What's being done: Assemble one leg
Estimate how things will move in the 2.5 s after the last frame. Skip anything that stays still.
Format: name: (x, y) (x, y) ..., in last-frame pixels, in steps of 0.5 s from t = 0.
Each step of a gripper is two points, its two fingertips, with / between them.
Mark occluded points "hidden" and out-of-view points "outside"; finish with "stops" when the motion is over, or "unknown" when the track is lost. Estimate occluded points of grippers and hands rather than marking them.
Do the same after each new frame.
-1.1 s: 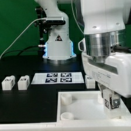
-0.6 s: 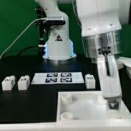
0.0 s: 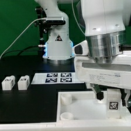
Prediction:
gripper: (101, 100)/(125, 104) (101, 102)/(127, 100) (108, 101)/(120, 102) (109, 99)/(116, 103) (112, 98)/(111, 103) (113, 96)/(112, 105)

